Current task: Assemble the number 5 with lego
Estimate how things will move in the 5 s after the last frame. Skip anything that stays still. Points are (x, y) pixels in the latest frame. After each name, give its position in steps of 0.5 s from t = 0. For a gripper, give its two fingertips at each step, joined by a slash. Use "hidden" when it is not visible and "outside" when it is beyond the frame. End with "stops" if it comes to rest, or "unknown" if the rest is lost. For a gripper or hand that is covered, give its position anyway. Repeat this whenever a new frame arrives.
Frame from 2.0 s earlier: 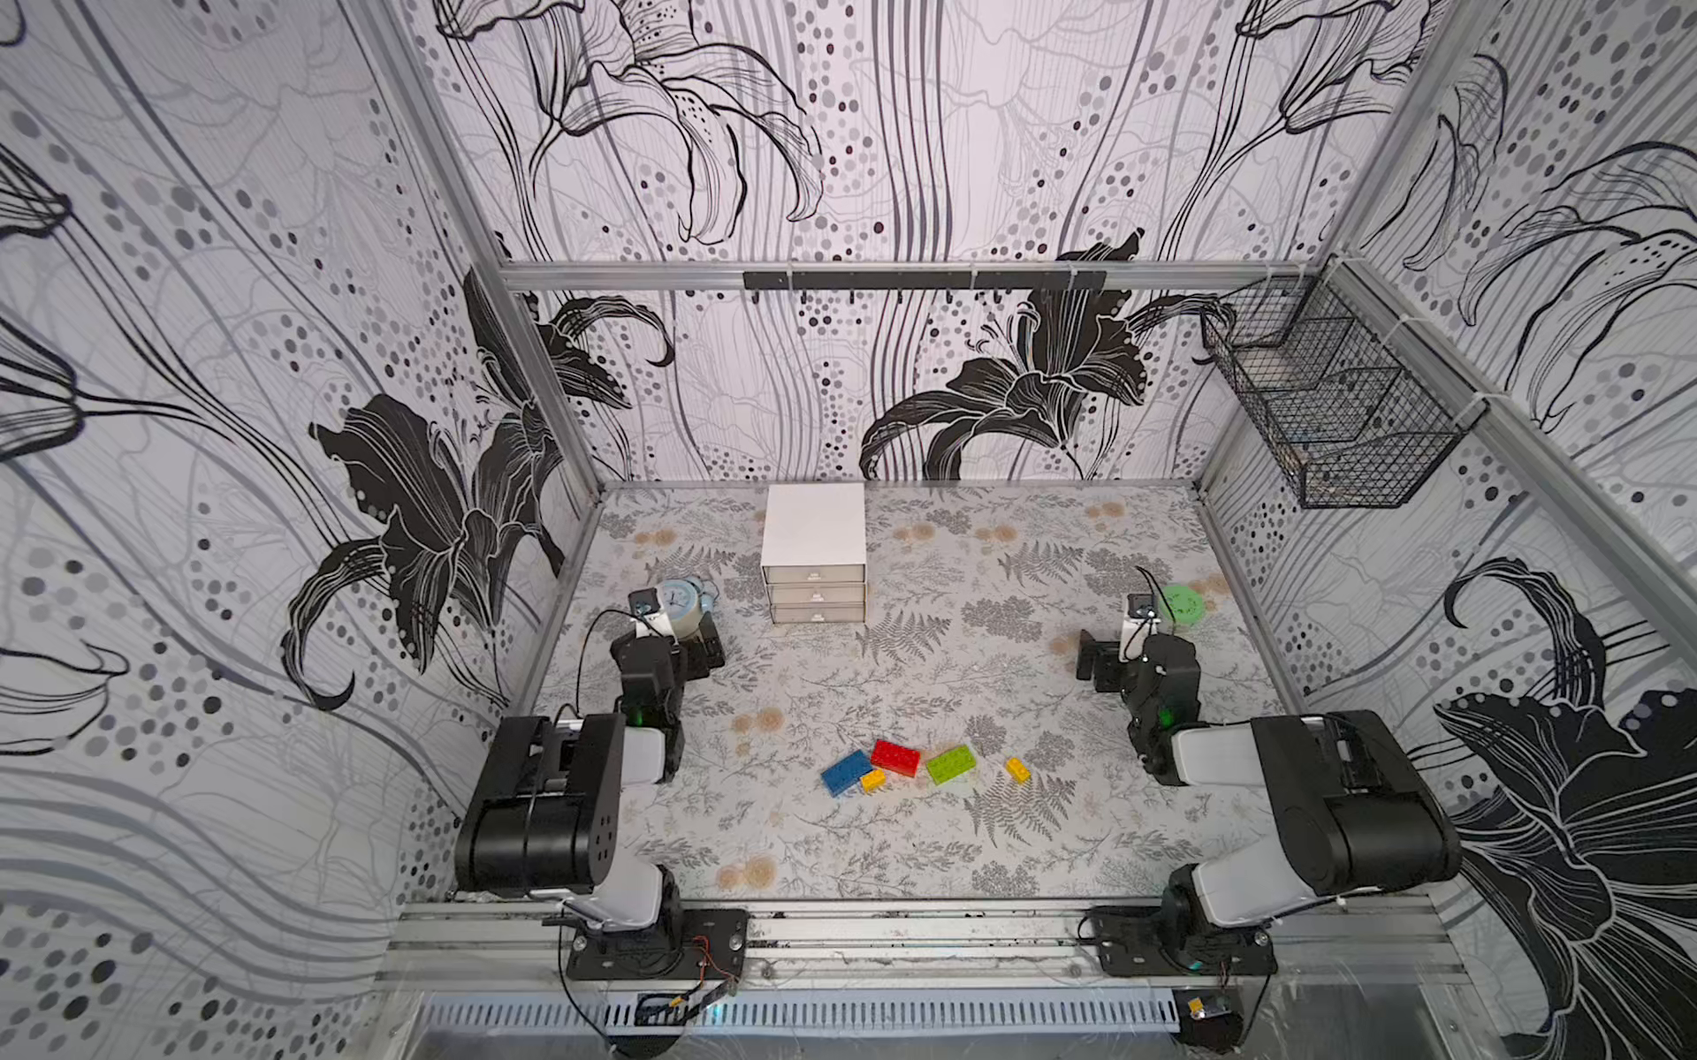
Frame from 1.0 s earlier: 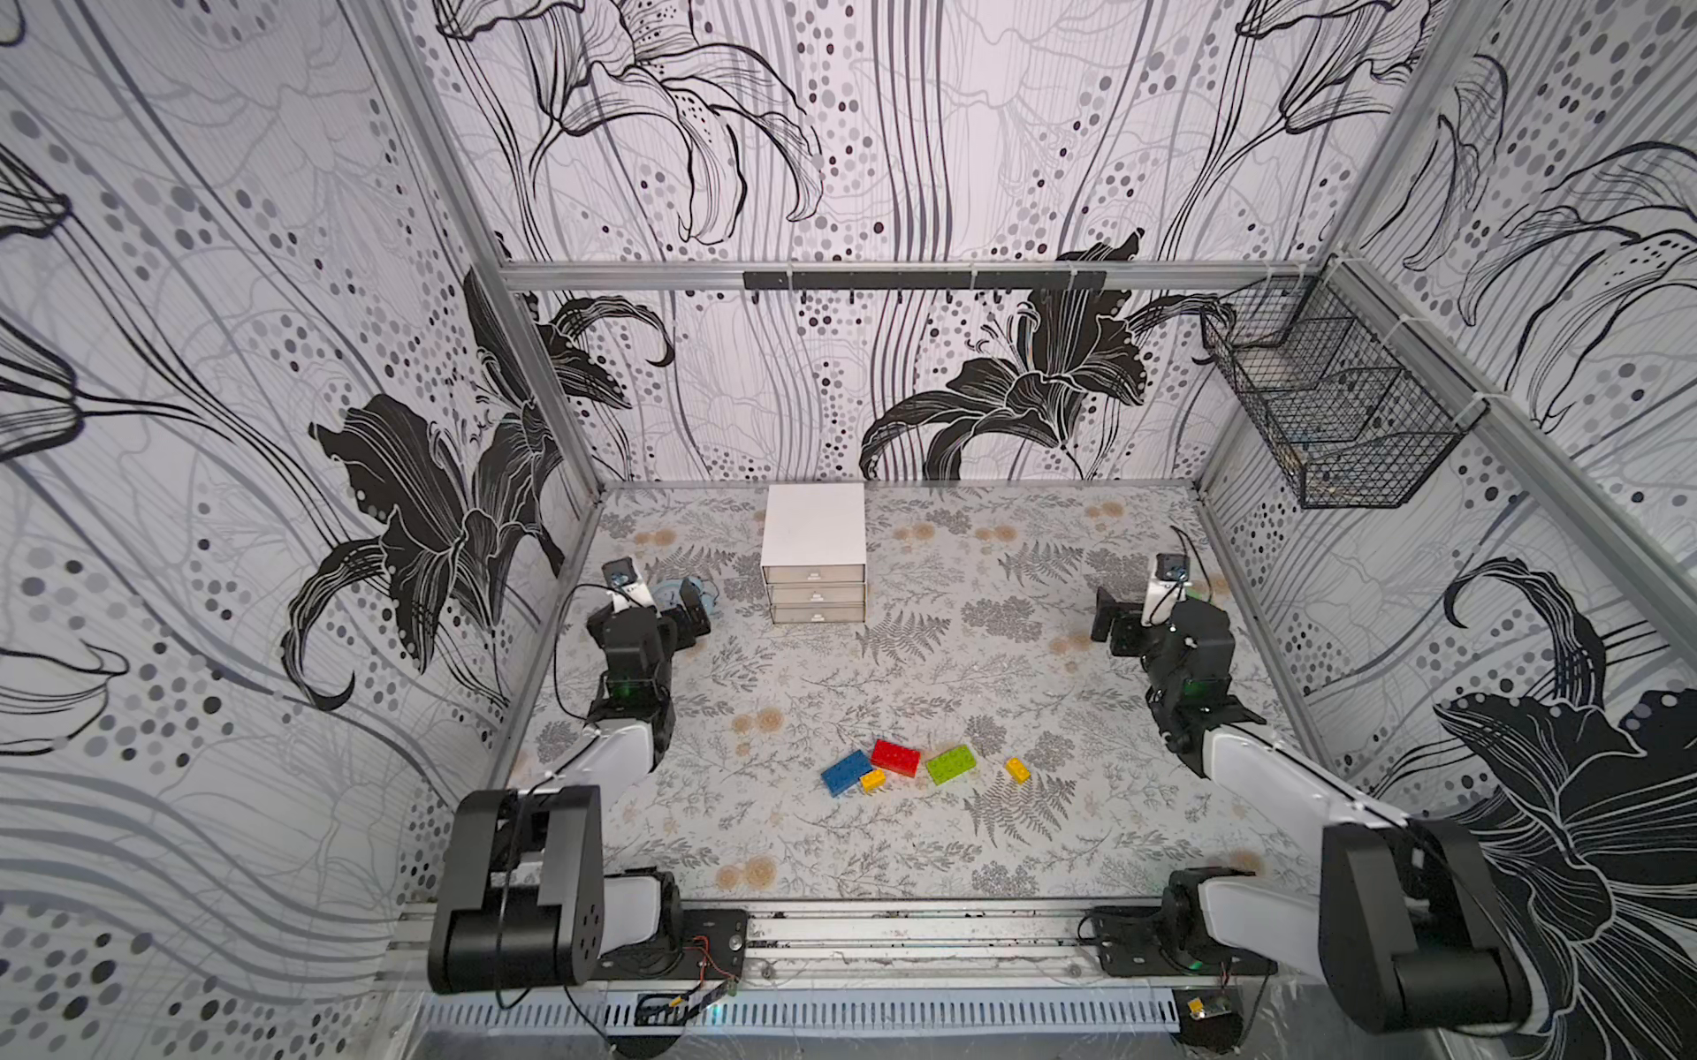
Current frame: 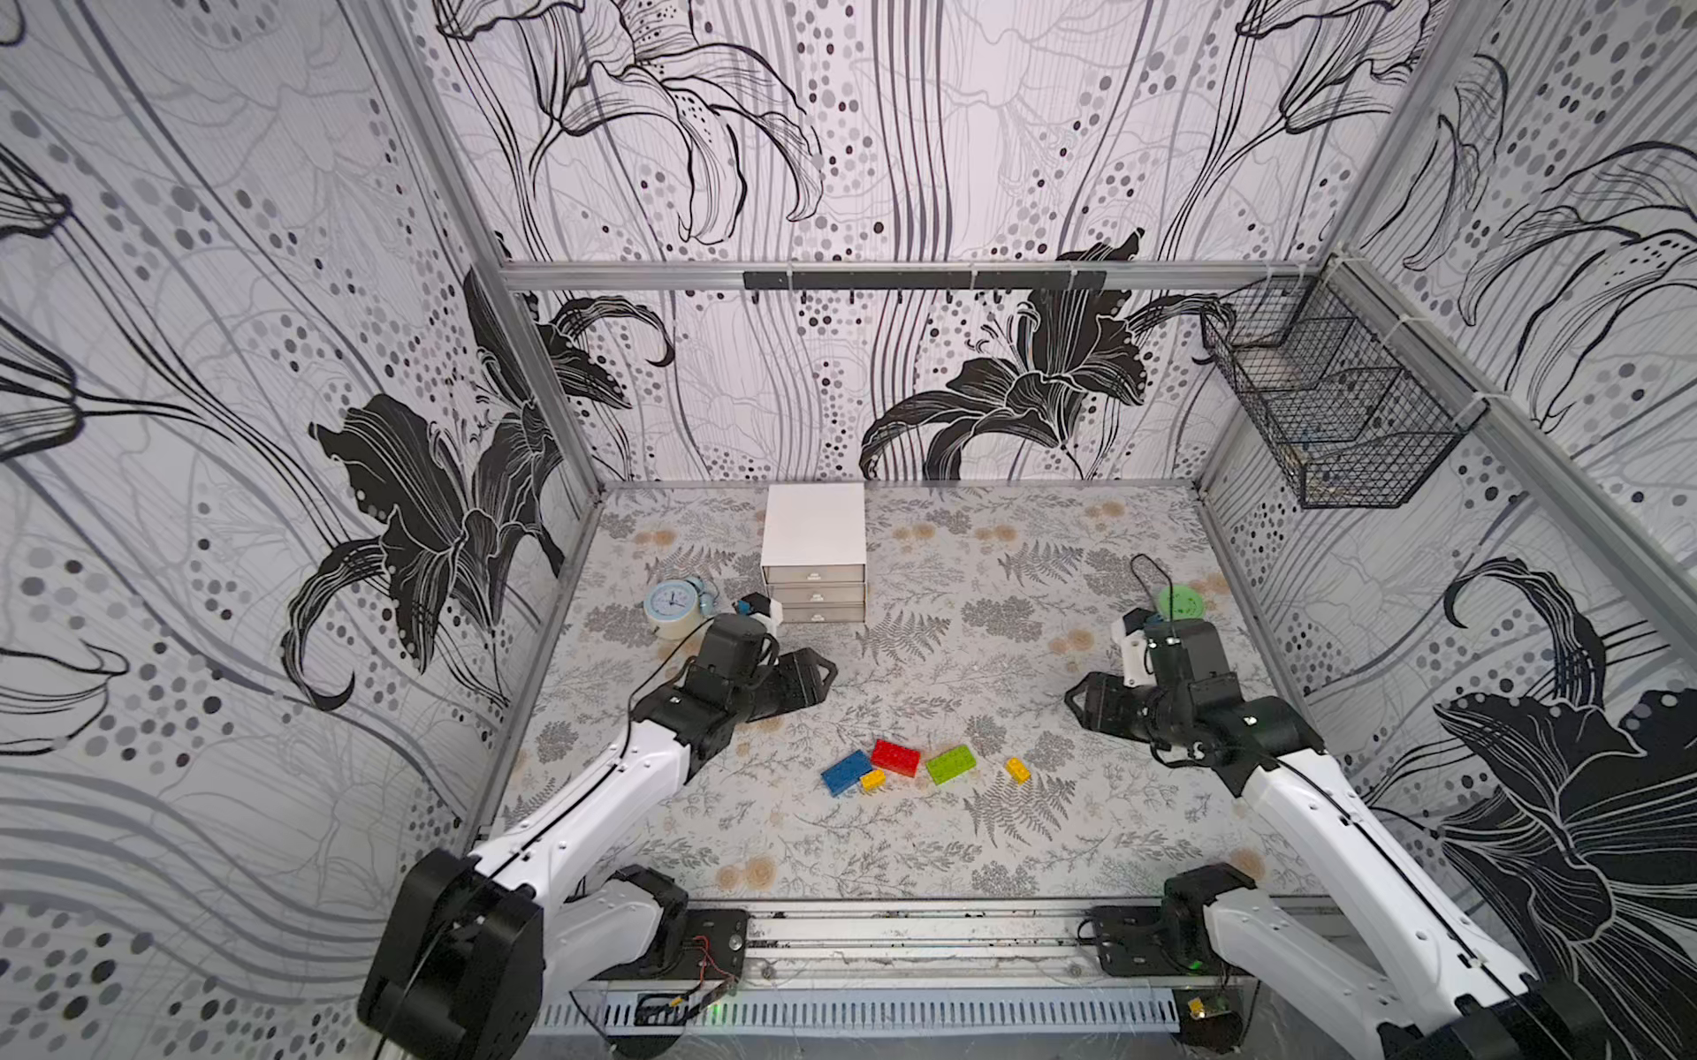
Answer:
small yellow lego brick: (1015, 771) (1015, 771) hidden hidden hidden hidden (944, 792) (921, 792) (913, 767) (913, 755) (917, 731)
robot's left gripper: (802, 680)/(836, 670) (837, 708)/(870, 701) (850, 716)/(882, 710) (858, 719)/(886, 714) (862, 724)/(888, 720) (865, 726)/(889, 723) (865, 732)/(888, 728) (868, 736)/(889, 732) (880, 724)/(898, 721) (875, 713)/(895, 711) (865, 737)/(877, 736)
robot's right gripper: (1066, 698)/(1099, 705) (1029, 764)/(1063, 761) (1011, 769)/(1040, 764) (1006, 771)/(1029, 766) (1007, 772)/(1024, 768) (1007, 769)/(1018, 766) (948, 777)/(957, 773) (911, 790)/(920, 787) (909, 764)/(919, 761) (911, 753)/(920, 750) (916, 720)/(926, 717)

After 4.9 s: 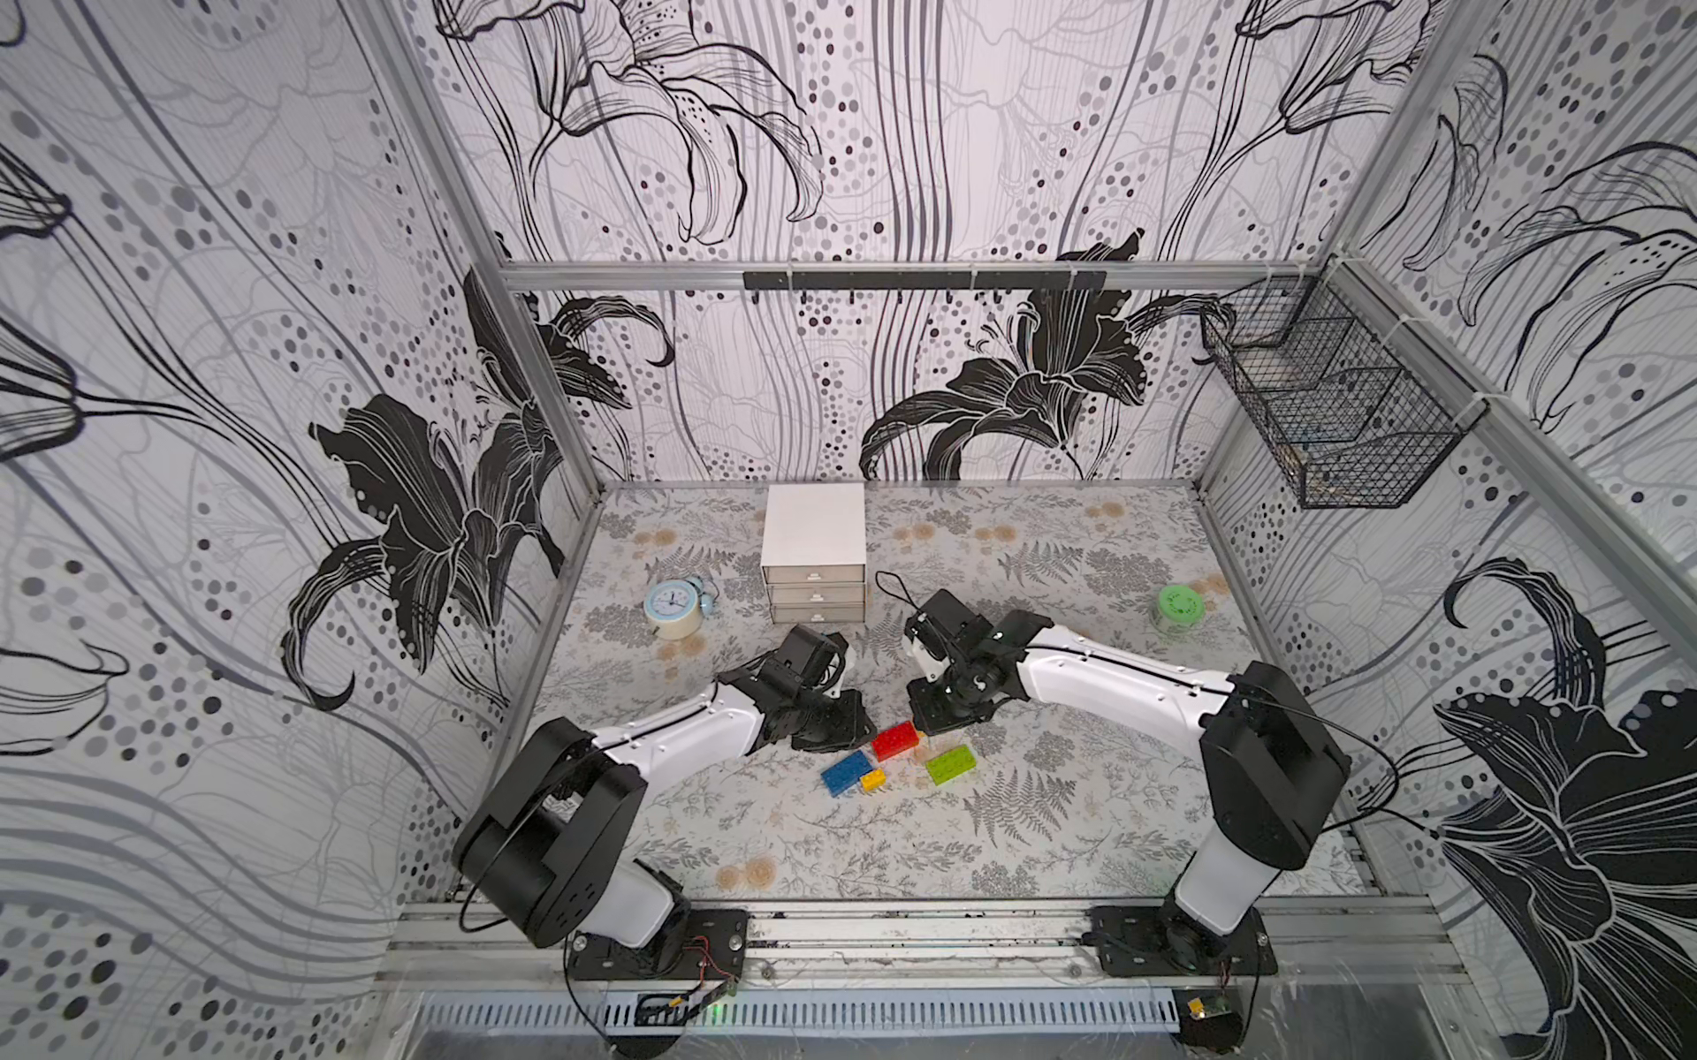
red lego brick: (896, 742) (896, 742) (899, 737) (899, 737) (899, 737) (920, 716) stops
small yellow lego brick: (917, 731) hidden hidden hidden (917, 734) (938, 711) (944, 705) (944, 705) (944, 705) (944, 705) hidden
robot's left gripper: (865, 736)/(877, 735) (865, 747)/(876, 745) (870, 742)/(879, 741) (871, 743)/(879, 741) (872, 743)/(880, 742) (868, 728)/(887, 726) (866, 721)/(887, 719) (855, 721)/(882, 718) (849, 725)/(875, 722) (841, 737)/(867, 735) (832, 754)/(859, 751)
robot's right gripper: (918, 724)/(927, 721) (914, 724)/(924, 722) (914, 723)/(924, 720) (913, 726)/(922, 723) (913, 726)/(923, 723) (931, 707)/(941, 705) (939, 701)/(950, 699) (937, 701)/(958, 698) (948, 703)/(970, 700) (958, 727)/(980, 723) (932, 745)/(953, 739)

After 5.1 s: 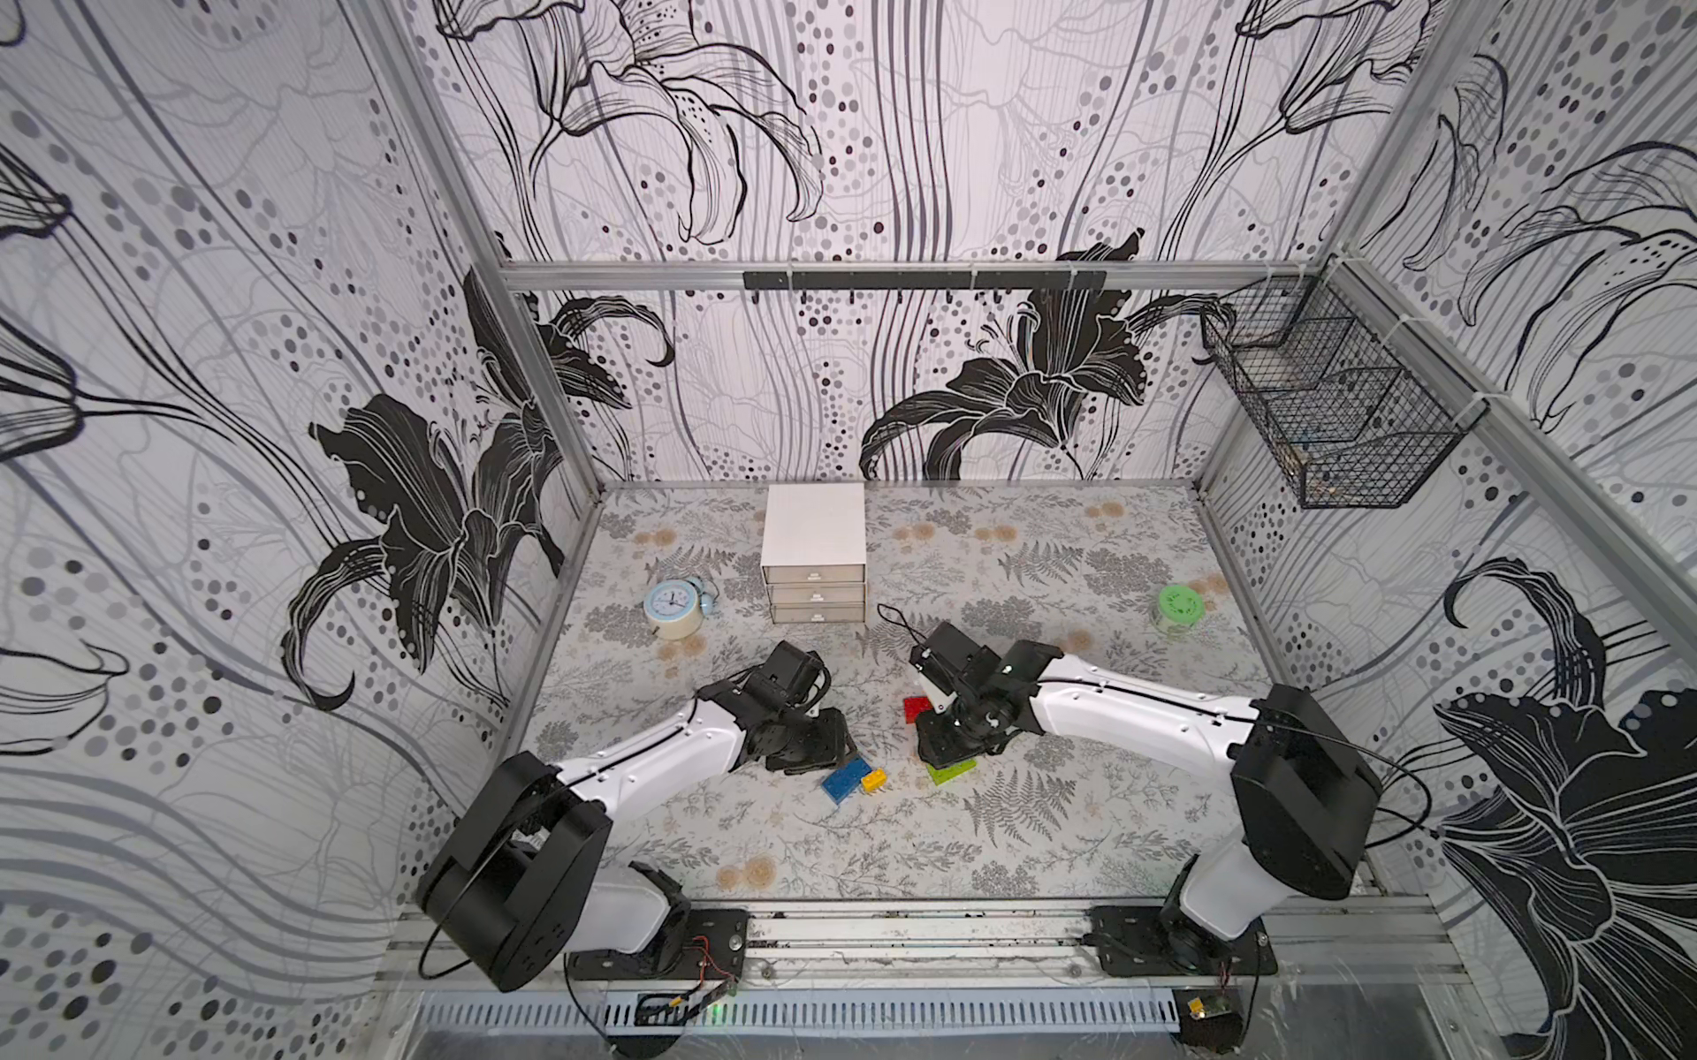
robot's left gripper: (829, 759)/(857, 755) (813, 766)/(842, 759) (801, 764)/(830, 755) (800, 762)/(828, 753) (799, 765)/(827, 755) (797, 766)/(826, 756) (790, 771)/(818, 761) (800, 762)/(828, 753) (844, 747)/(872, 742) (862, 744)/(889, 741) (863, 744)/(890, 741)
robot's right gripper: (922, 755)/(944, 747) (880, 775)/(906, 753) (868, 791)/(890, 758) (862, 792)/(882, 759) (871, 804)/(885, 778) (872, 804)/(886, 777) (872, 800)/(878, 787) (880, 790)/(886, 781) (946, 762)/(955, 755) (971, 758)/(980, 752) (969, 762)/(979, 756)

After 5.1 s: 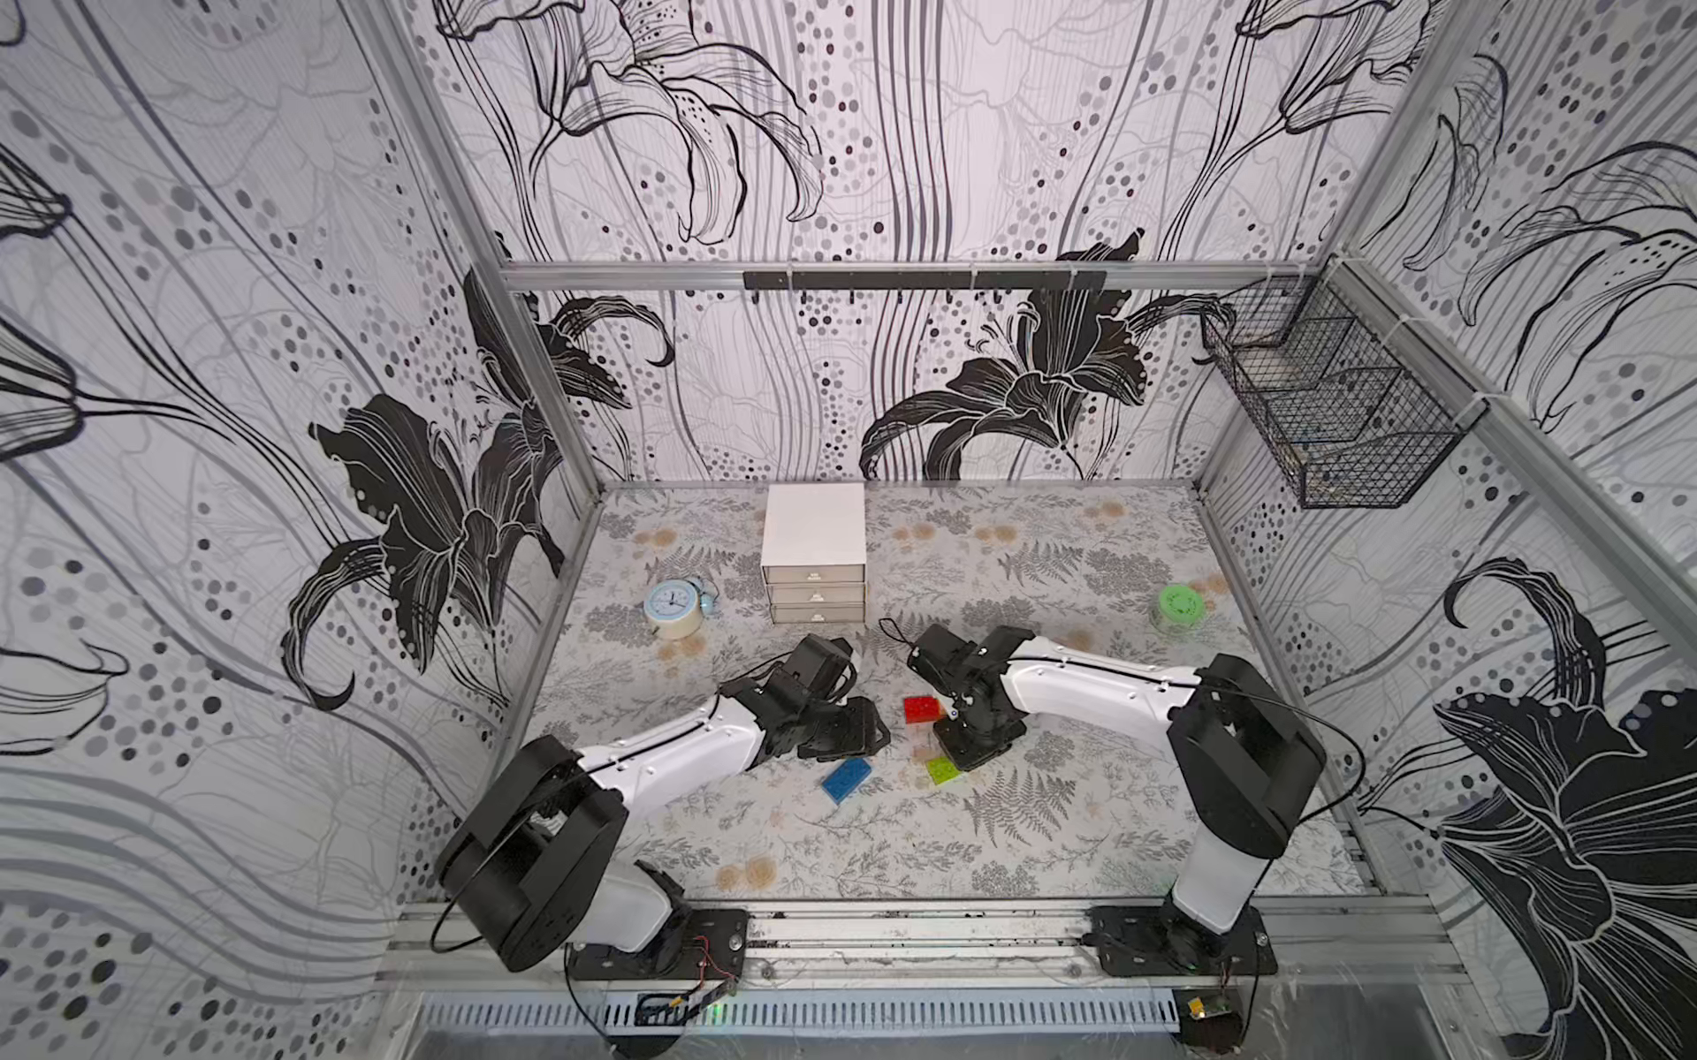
robot's left gripper: (863, 743)/(890, 740) (863, 742)/(889, 739) (862, 743)/(888, 740) (860, 744)/(887, 741) (858, 745)/(885, 742) (852, 741)/(886, 739) (846, 742)/(880, 743) (843, 752)/(880, 753) (841, 760)/(880, 763) (841, 765)/(879, 771) (837, 769)/(871, 779)

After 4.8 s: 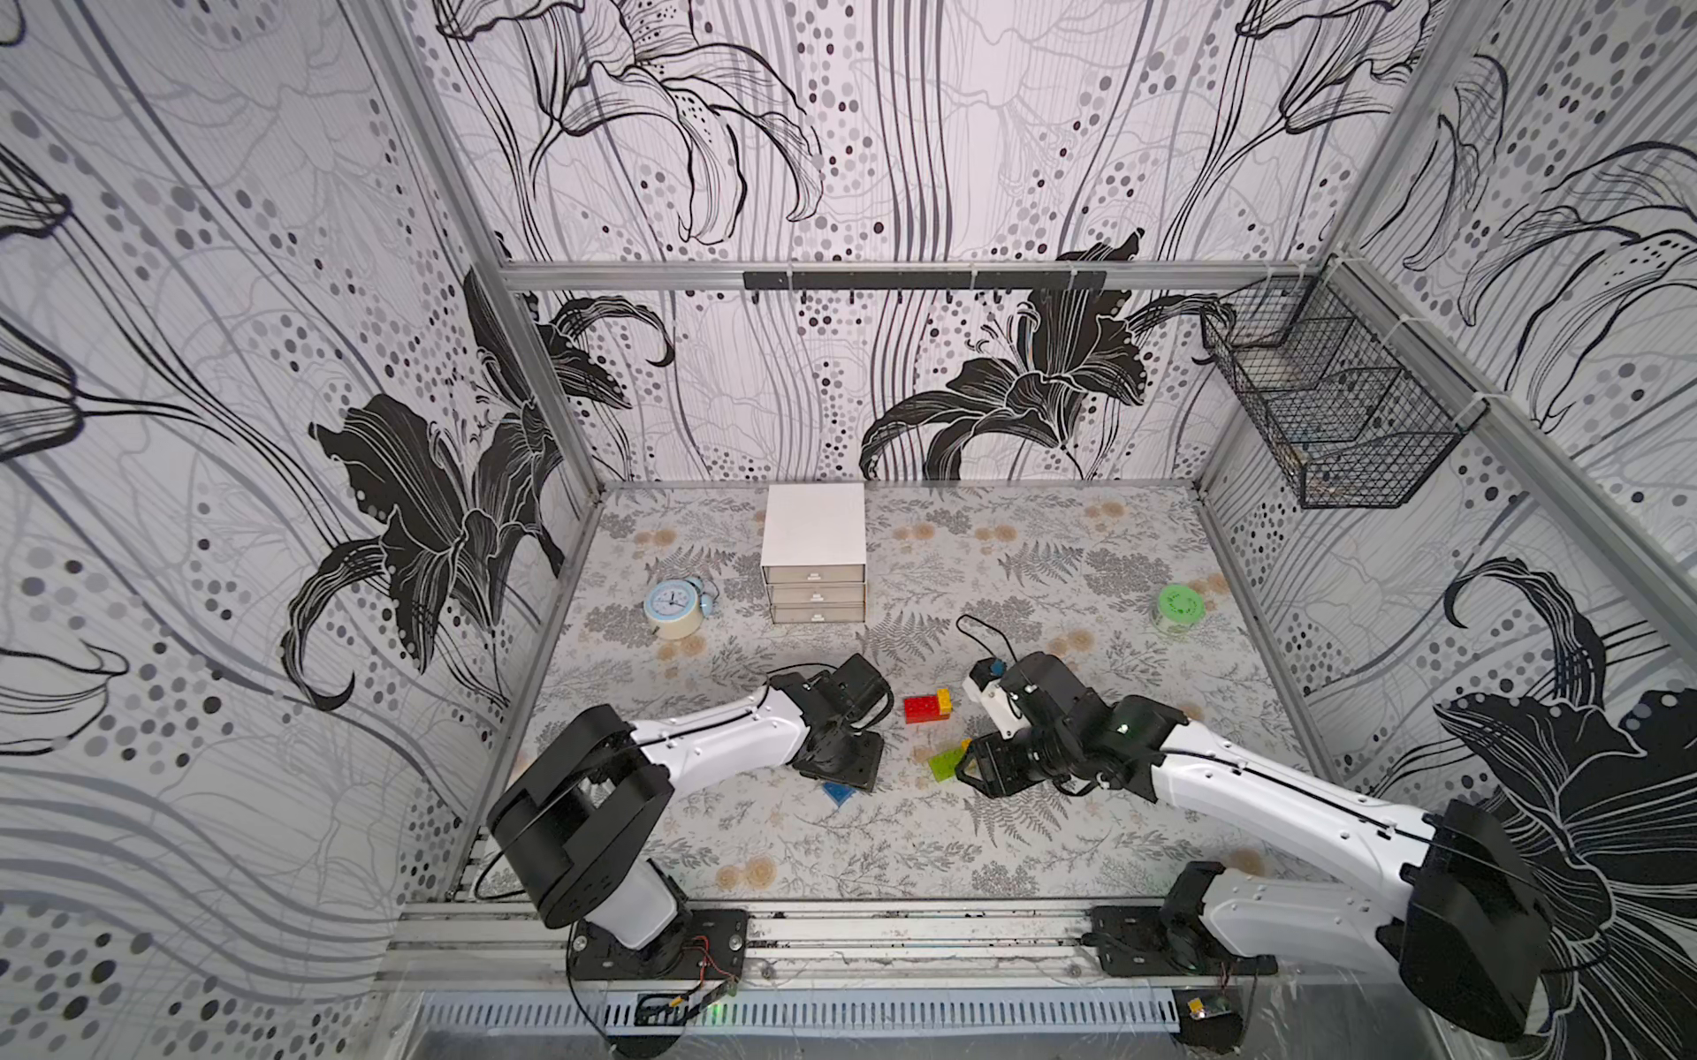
blue lego brick: (846, 779) (848, 784) (854, 782) (880, 759) (919, 740) (936, 746) (948, 751) stops
robot's left gripper: (837, 768)/(874, 778) (839, 769)/(869, 779) (847, 767)/(870, 775) (875, 743)/(897, 752) (914, 721)/(932, 735) (944, 726)/(959, 743) (949, 730)/(960, 749) stops
robot's right gripper: (957, 775)/(983, 765) (957, 774)/(982, 764) (958, 774)/(983, 764) (986, 757)/(1011, 757) (1000, 752)/(1023, 759) (1011, 757)/(1033, 766) stops

